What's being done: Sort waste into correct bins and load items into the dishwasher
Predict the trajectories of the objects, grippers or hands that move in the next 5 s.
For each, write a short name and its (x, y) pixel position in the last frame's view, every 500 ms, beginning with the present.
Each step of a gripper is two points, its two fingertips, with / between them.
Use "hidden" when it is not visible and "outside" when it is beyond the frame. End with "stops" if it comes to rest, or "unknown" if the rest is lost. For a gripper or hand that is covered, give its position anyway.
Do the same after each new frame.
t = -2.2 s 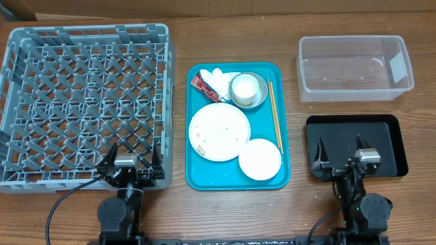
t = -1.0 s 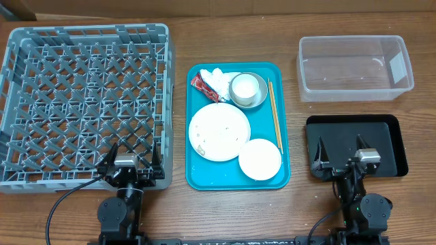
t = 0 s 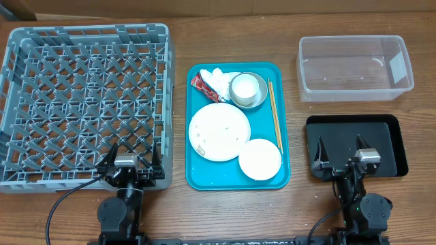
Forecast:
robot's left gripper: (117, 145)/(154, 144) (118, 145)/(154, 144) (117, 144)/(154, 143) (134, 135)/(170, 158) (142, 103)/(179, 121) (181, 63)/(208, 70) (191, 75)/(225, 86) (146, 68)/(183, 66) (147, 67)/(181, 58) (120, 67)/(153, 52) (86, 85)/(116, 62)
robot's right gripper: (319, 138)/(356, 136) (319, 138)/(356, 136) (319, 138)/(356, 136) (319, 138)/(356, 136) (319, 138)/(356, 136) (319, 138)/(356, 136) (319, 138)/(356, 136) (319, 138)/(356, 136) (320, 135)/(358, 132) (347, 160)/(399, 144) (320, 92)/(364, 40)

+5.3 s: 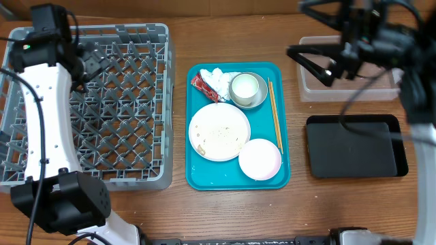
red snack wrapper: (205, 88) (205, 88) (205, 88) hidden hidden hidden hidden hidden hidden (344, 79) (343, 76)
robot's left gripper: (68, 92)/(97, 67) (59, 96)/(87, 70) stops
robot's right gripper: (284, 50)/(293, 9) (215, 43)/(226, 22) (179, 62)/(213, 54) (194, 86)/(220, 76) (201, 101)/(222, 91) (211, 99)/(217, 96) (207, 79)/(207, 79) (248, 34)/(248, 34) (350, 34)/(353, 39) (305, 14)/(326, 40) (192, 37)/(224, 36)

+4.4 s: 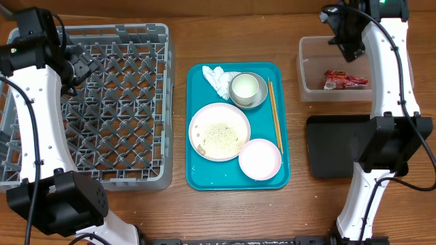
crumpled white napkin: (220, 80) (220, 80) (220, 80) (220, 80) (221, 82) (221, 82) (259, 70) (297, 58) (335, 46) (339, 61) (340, 66)
white cup: (245, 88) (245, 88) (245, 88) (245, 88) (255, 92) (255, 92) (254, 92) (252, 92) stops
robot's right gripper: (320, 22)/(339, 50) (209, 29)/(241, 34) (187, 66)/(216, 58) (202, 80)/(223, 73) (212, 85)/(232, 79) (219, 84)/(223, 82) (216, 67)/(216, 67) (252, 30)/(252, 30) (339, 24)/(350, 35) (311, 30)/(335, 53) (227, 65)/(260, 68)

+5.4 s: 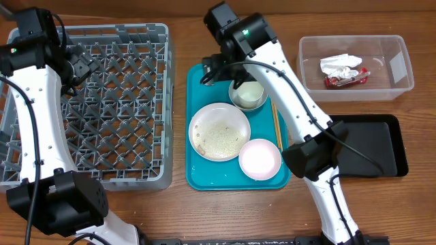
white cup: (250, 92) (250, 92) (250, 92) (250, 92) hidden hidden hidden hidden hidden (139, 60) (120, 69)
robot's left gripper: (59, 96)/(87, 70) (59, 96)/(88, 70) (128, 79)/(149, 59) (228, 74)/(259, 82) (250, 91)/(269, 103) (255, 98)/(265, 105) (255, 96)/(256, 96) (257, 80)/(257, 81) (181, 36)/(181, 36) (130, 51)/(130, 51) (107, 60)/(107, 60)
robot's right gripper: (217, 79)/(252, 76) (340, 19)/(378, 36) (378, 19)/(411, 44) stops

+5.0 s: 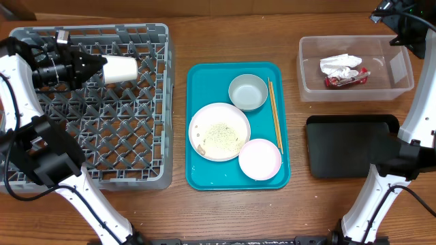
white cup: (120, 69) (122, 68) (124, 65) (125, 62) (126, 63) (115, 67) (112, 74) stops
robot's left gripper: (107, 60)/(107, 60) (110, 60)/(110, 60) (110, 58)/(110, 58) (117, 56)/(117, 56) (113, 62)/(113, 62) (105, 84)/(107, 80) (72, 60)/(79, 52) (165, 45)/(185, 37) (249, 78)/(269, 84) (255, 97)/(268, 103) (259, 105)/(261, 106)

